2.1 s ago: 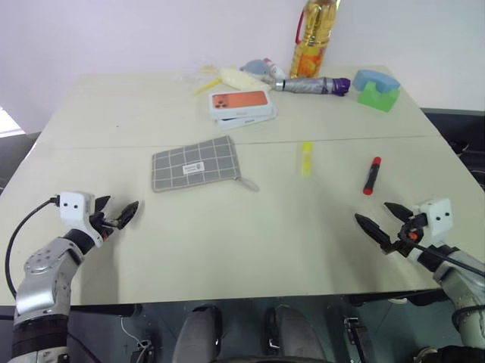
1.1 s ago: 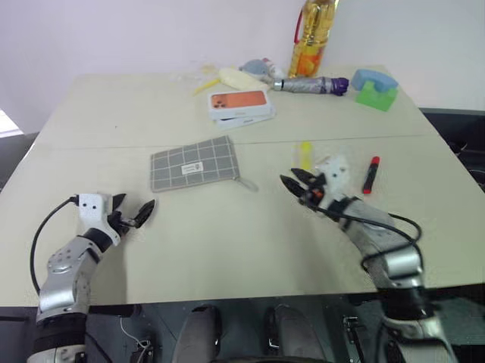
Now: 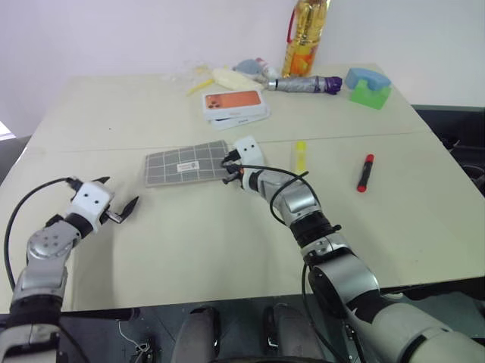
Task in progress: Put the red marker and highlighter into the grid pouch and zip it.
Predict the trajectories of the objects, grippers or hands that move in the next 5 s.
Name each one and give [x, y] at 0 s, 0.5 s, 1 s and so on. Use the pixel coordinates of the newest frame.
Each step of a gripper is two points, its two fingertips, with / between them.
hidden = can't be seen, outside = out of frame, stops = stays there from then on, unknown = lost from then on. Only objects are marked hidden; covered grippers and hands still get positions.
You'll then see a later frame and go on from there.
gray grid pouch: [188, 164] [187, 164] [189, 169] [201, 187] [202, 189] [204, 190] [205, 188] [209, 183] [220, 176] [224, 172] [227, 173]
left gripper: [110, 177]/[139, 197] [155, 159]/[161, 186] [166, 179]/[163, 187] [174, 198]/[172, 211] [177, 198]/[182, 223] [172, 193]/[179, 225] [176, 190]/[176, 214] [184, 194]/[179, 203] [196, 196]/[195, 203] [199, 193]/[199, 200] [201, 193]/[201, 200]
right gripper: [223, 173]/[222, 163] [221, 172]/[221, 164] [226, 175]/[227, 165] [238, 184]/[239, 168] [229, 192]/[231, 182] [224, 197]/[226, 189] [227, 196]/[229, 188] [241, 189]/[246, 180] [259, 177]/[271, 172] [261, 181]/[275, 173] [264, 173]/[272, 169]

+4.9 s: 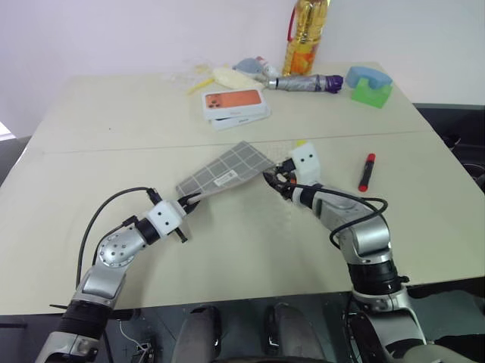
gray grid pouch: [226, 172] [229, 173] [242, 166] [245, 166] [239, 155] [240, 154] [245, 151] [254, 151] [261, 166] [266, 191] [268, 190]
yellow highlighter: [301, 157] [301, 157] [301, 157] [301, 157] [301, 157] [303, 157] [314, 153] [297, 161] [290, 179] [286, 208] hidden
left gripper: [201, 193]/[201, 200] [203, 193]/[202, 200] [220, 190]/[220, 197] [219, 183]/[220, 190] [213, 172]/[216, 177] [216, 171]/[219, 176] [217, 169]/[222, 173] [226, 170]/[230, 175] [233, 182]/[234, 188] [238, 202]/[234, 210] [238, 199]/[235, 207]
right gripper: [263, 172]/[273, 168] [268, 176]/[271, 173] [236, 191]/[238, 189] [238, 190]/[243, 186] [278, 172]/[296, 165] [297, 168]/[313, 164] [318, 171]/[327, 166] [299, 178]/[311, 172] [294, 192]/[305, 182] [291, 223]/[307, 201] [322, 193]/[348, 170]

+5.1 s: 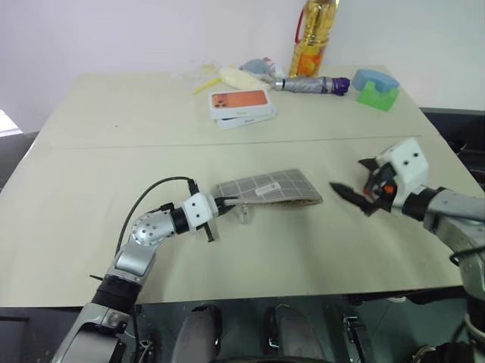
gray grid pouch: [268, 189] [268, 175] [265, 168] [266, 167] [271, 177] [276, 188] [277, 177] [278, 168] [276, 170] [274, 172] [269, 186]
red and black marker: [372, 175] [371, 173] [350, 174] [312, 180] [297, 188] [282, 197] hidden hidden hidden hidden hidden
left gripper: [238, 197]/[236, 205] [238, 187]/[241, 194] [234, 179]/[238, 185] [234, 178]/[238, 183] [240, 187]/[244, 193] [246, 197]/[249, 203] [246, 186]/[250, 191] [243, 175]/[248, 180] [239, 178]/[244, 183] [236, 180]/[240, 185] [200, 188]/[213, 200]
right gripper: [330, 184]/[358, 161] [359, 184]/[379, 175] [354, 186]/[362, 182] [325, 194]/[331, 187] [309, 197]/[312, 191] [292, 201]/[294, 196] [269, 206]/[283, 183] [253, 197]/[275, 177] [296, 190]/[309, 178] [338, 183]/[343, 179] [348, 206]/[365, 197]

